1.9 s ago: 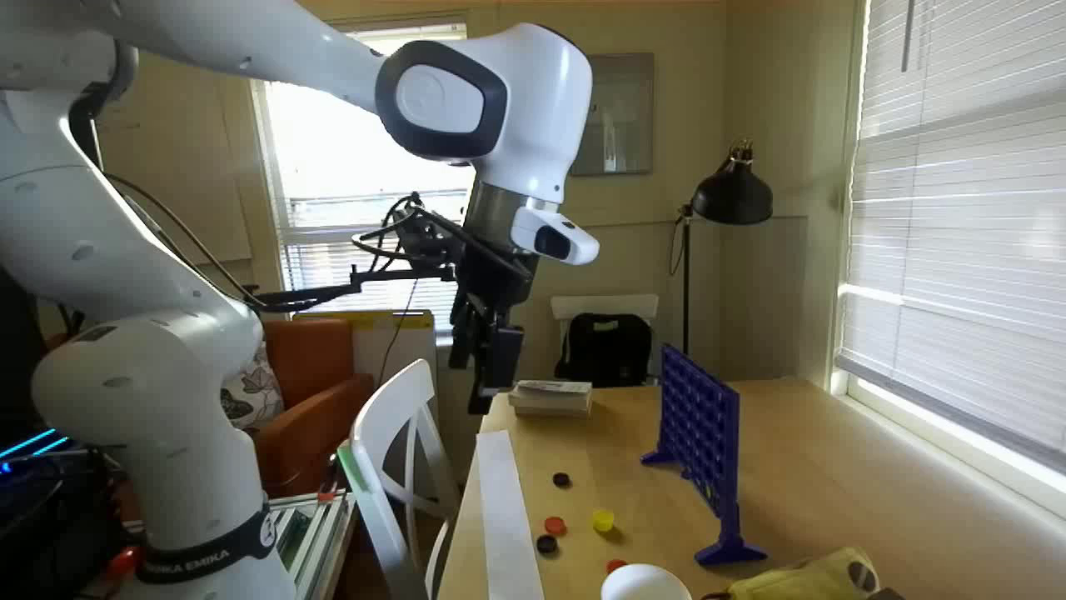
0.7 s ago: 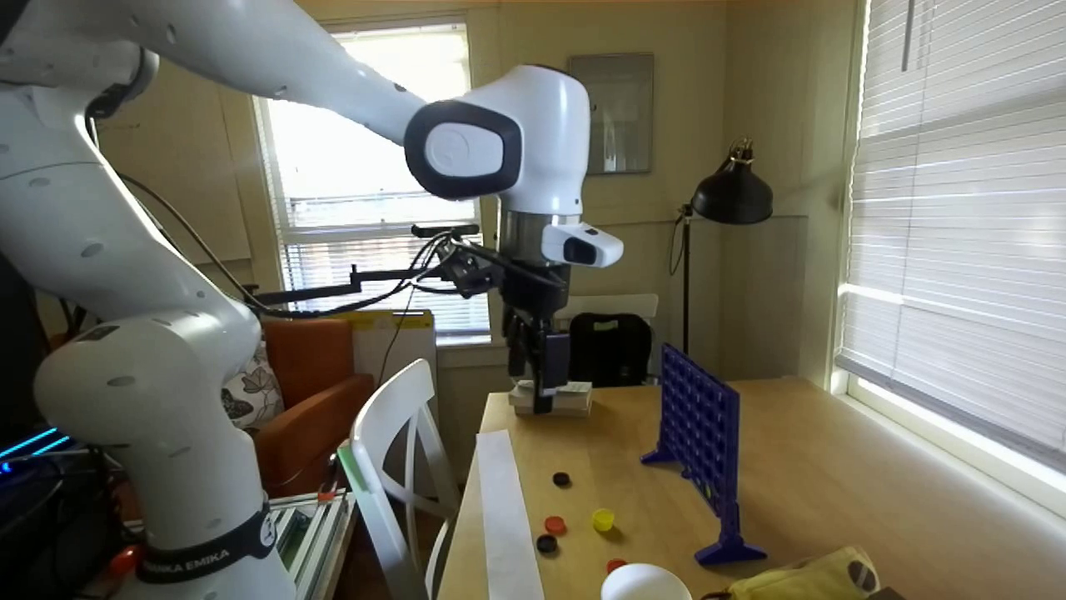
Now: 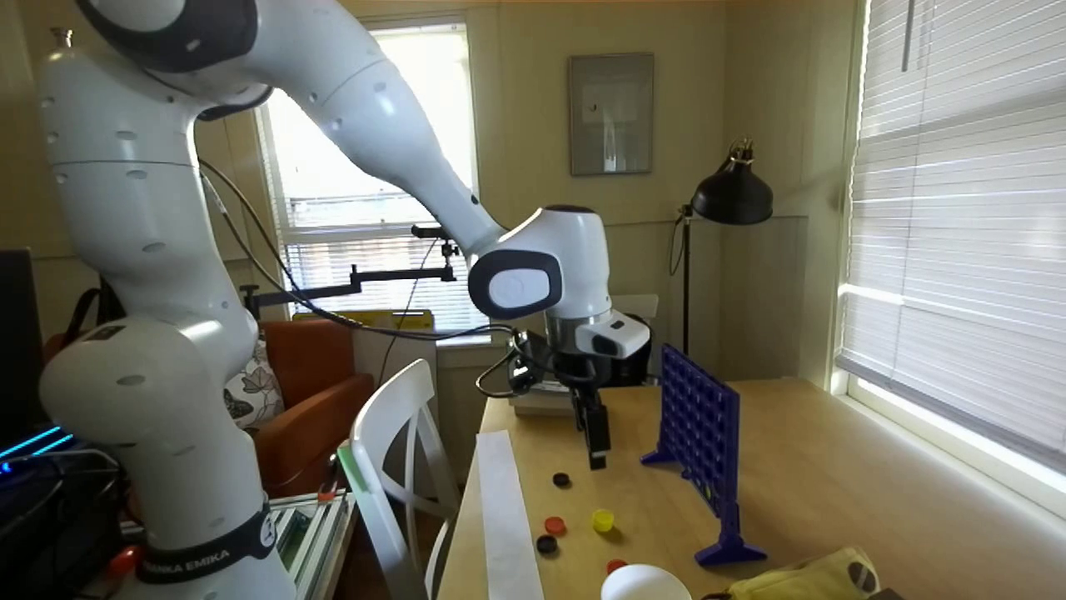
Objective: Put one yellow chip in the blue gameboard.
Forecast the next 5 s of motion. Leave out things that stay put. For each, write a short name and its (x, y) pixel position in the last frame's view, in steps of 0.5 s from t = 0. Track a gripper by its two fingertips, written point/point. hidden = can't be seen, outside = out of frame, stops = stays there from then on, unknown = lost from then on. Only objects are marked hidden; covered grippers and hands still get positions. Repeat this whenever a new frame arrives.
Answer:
yellow chip: (603, 518) (603, 518) (603, 518) (603, 518) (603, 518) (603, 518) (603, 518) (605, 518) (622, 472) (641, 422) (660, 372)
gripper: (598, 467)/(585, 432) (599, 476)/(587, 441) (595, 491)/(585, 455) (596, 517)/(587, 480) (597, 527)/(590, 495) (599, 527)/(592, 498) (603, 526)/(597, 504) (607, 526)/(602, 507) (613, 517)/(608, 502) (612, 466)/(608, 453) (671, 375)/(664, 366)

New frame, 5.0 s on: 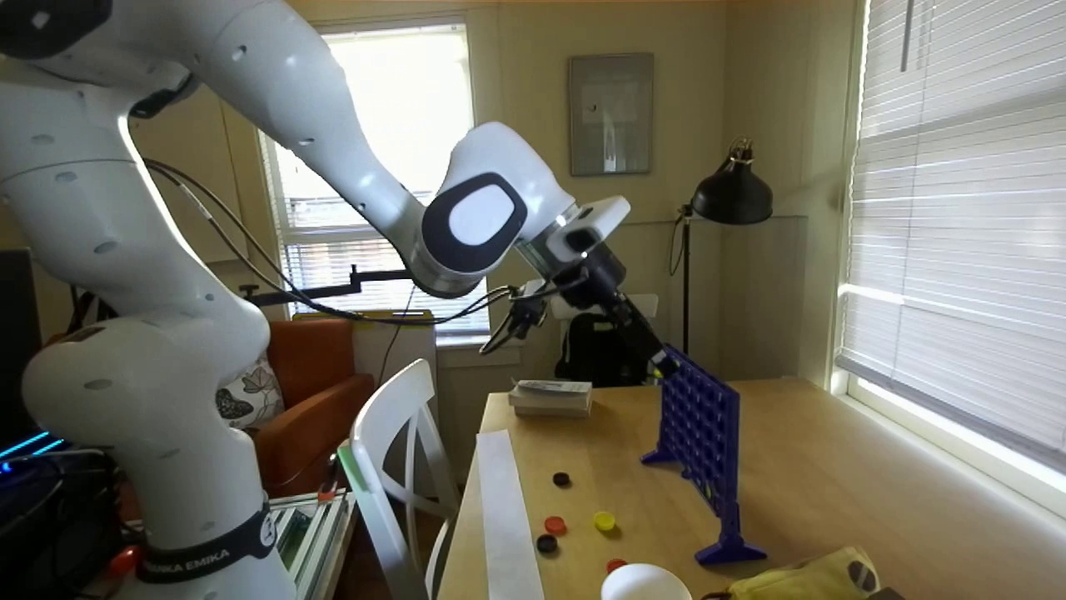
yellow chip: (660, 372) (676, 319) (691, 328) (705, 341) (718, 315) (709, 338) (706, 363) (717, 381) (721, 377) stops
gripper: (671, 375)/(664, 366) (689, 304)/(679, 298) (707, 337)/(696, 329) (715, 343)/(704, 334) (732, 309)/(718, 303) (718, 333)/(704, 328) (714, 364)/(700, 357) (726, 377)/(712, 370) (727, 372)/(713, 367) (730, 375)/(716, 369) (734, 378)/(720, 373)

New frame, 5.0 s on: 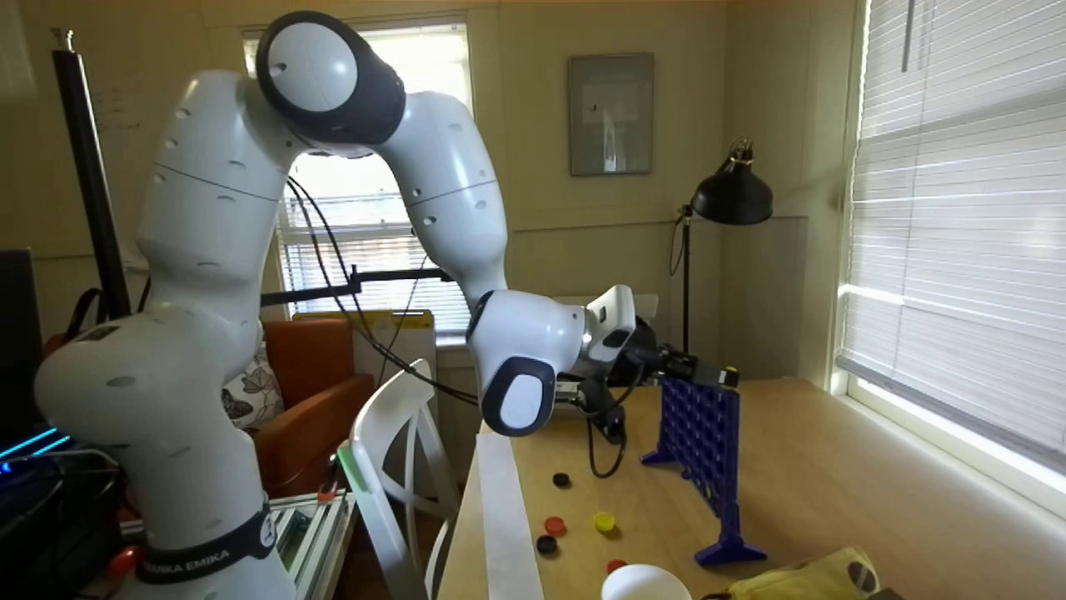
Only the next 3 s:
gripper: (734, 378)/(720, 373) (736, 381)/(722, 375) (736, 383)/(721, 377) (744, 363)/(710, 352) (692, 324)/(657, 310) (601, 320)/(573, 301) (576, 359)/(553, 332)

